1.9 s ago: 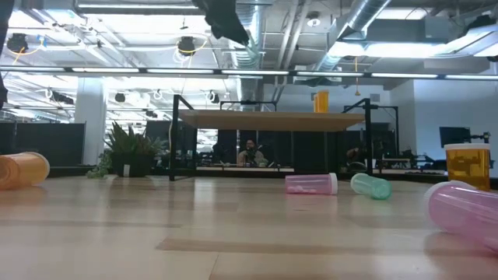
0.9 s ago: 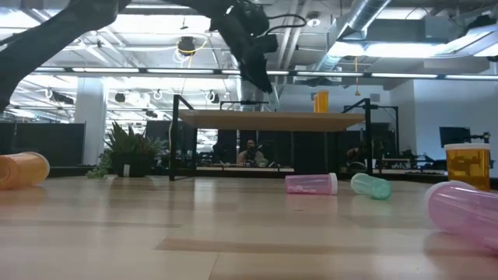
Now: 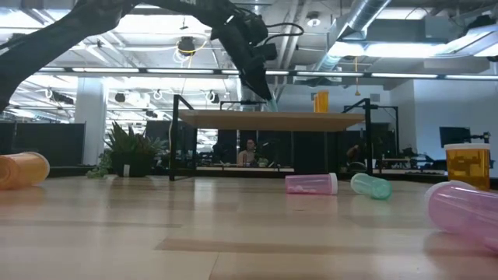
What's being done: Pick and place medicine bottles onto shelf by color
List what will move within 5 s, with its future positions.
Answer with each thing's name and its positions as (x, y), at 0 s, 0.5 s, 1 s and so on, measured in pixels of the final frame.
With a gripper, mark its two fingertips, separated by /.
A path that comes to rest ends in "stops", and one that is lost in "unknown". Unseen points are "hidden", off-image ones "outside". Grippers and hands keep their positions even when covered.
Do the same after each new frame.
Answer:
robot's left gripper: (268, 100)/(269, 99) (265, 104)/(265, 103) (267, 103)/(267, 102) (268, 104)/(269, 103) (268, 111)/(269, 111) (268, 112)/(270, 110) (255, 114)/(256, 112) (251, 76)/(252, 72) (258, 69)/(257, 66) (236, 24)/(236, 22) (212, 4)/(212, 0)
robot's right gripper: outside outside outside outside outside outside outside outside (380, 1)/(376, 10) (382, 27)/(380, 37) (367, 88)/(371, 98)

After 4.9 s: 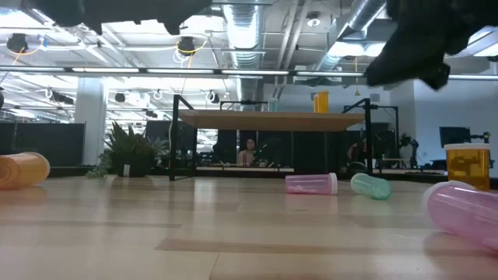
green medicine bottle: (370, 186) (370, 186) (370, 186) (374, 185) (375, 186) (353, 144) (325, 91) (297, 39) (292, 31) (291, 34) (290, 38)
robot's left gripper: (211, 2)/outside (218, 10)/(218, 6) (220, 14)/(220, 10) (221, 11)/(221, 7) (222, 10)/(221, 5) (221, 10)/(221, 5) (228, 21)/(227, 12) (260, 25)/(260, 7) (271, 19)/(274, 4) (270, 23)/(273, 7) (267, 33)/(273, 13)
robot's right gripper: (365, 76)/(368, 85) (365, 127)/(376, 140) (366, 168)/(382, 178) (369, 193)/(382, 199) (398, 200)/(399, 196) (399, 188)/(398, 187) (324, 63)/(325, 70) (295, 29)/(295, 38) (293, 44)/(295, 50) (292, 48)/(294, 53) (292, 51)/(293, 55)

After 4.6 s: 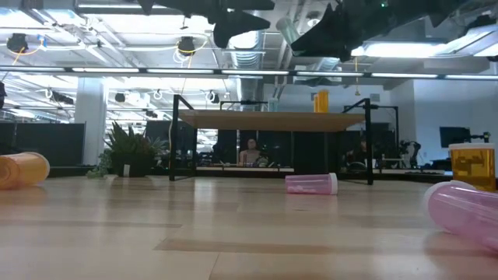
green medicine bottle: (291, 35) (290, 39) (291, 43) (292, 46) (291, 50) (290, 56) (271, 69) (272, 82) (272, 100) (275, 103) (276, 104)
robot's left gripper: (269, 26)/(273, 10) (268, 35)/(276, 15) (286, 39)/(294, 20) (283, 47)/(290, 31) (285, 43)/(289, 35) (284, 46)/(286, 40) (266, 60)/(270, 57) (269, 75)/(273, 73) (269, 94)/(274, 94) (272, 97)/(276, 97) (274, 99)/(278, 98)
robot's right gripper: (292, 48)/(294, 53) (292, 51)/(293, 55) (293, 54)/(295, 59) (294, 57)/(296, 62) (294, 58)/(296, 62) (295, 61)/(298, 66) (307, 77)/(312, 80) (332, 68)/(337, 73) (342, 44)/(345, 51) stops

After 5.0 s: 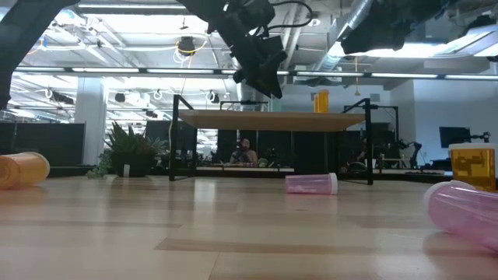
green medicine bottle: hidden hidden hidden hidden hidden hidden hidden hidden (8, 194) (29, 194) (31, 194)
robot's left gripper: (274, 99)/(278, 98) (274, 99)/(281, 98) (265, 83)/(272, 82) (247, 38)/(250, 36) (154, 42)/(139, 21) outside outside outside (26, 158)/outside (100, 138)/(72, 151) (16, 155)/(4, 135)

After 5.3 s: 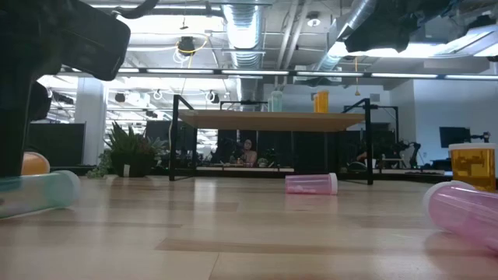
green medicine bottle: (32, 194) (37, 192) (39, 192) (181, 129) (245, 58) (296, 1) hidden hidden hidden (302, 8) (301, 9)
robot's left gripper: (5, 185)/(0, 174) outside (3, 209)/outside (175, 137)/(176, 136) (293, 8)/outside outside outside outside outside (308, 11)/(312, 1) (307, 18)/(311, 9)
robot's right gripper: (346, 44)/(348, 50) (346, 44)/(348, 50) (346, 44)/(348, 50) (346, 44)/(348, 50) (342, 27)/(343, 34) outside outside outside outside outside/(283, 1) outside/(282, 0)

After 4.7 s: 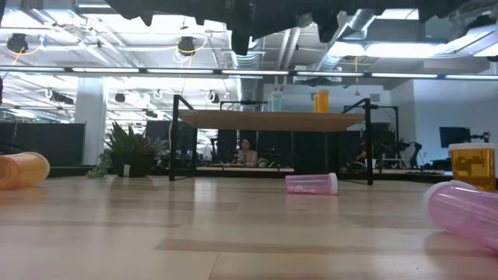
green medicine bottle: (302, 8) (301, 10) (293, 18) (284, 36) (276, 66) (278, 78) (282, 84) (283, 91) (282, 96) (280, 98) (278, 99)
robot's left gripper: (307, 17)/(311, 8) (306, 21)/(310, 12) (295, 46)/(304, 37) (268, 63)/(278, 58) (247, 70)/(256, 60) stops
robot's right gripper: outside/(281, 1) outside/(282, 0) outside/(280, 5) (276, 14)/(277, 24) (264, 51)/(267, 58) (269, 70)/(276, 75) (274, 75)/(282, 80) (271, 82)/(278, 87) (272, 85)/(280, 89) (271, 85)/(279, 89) (270, 87)/(278, 92)

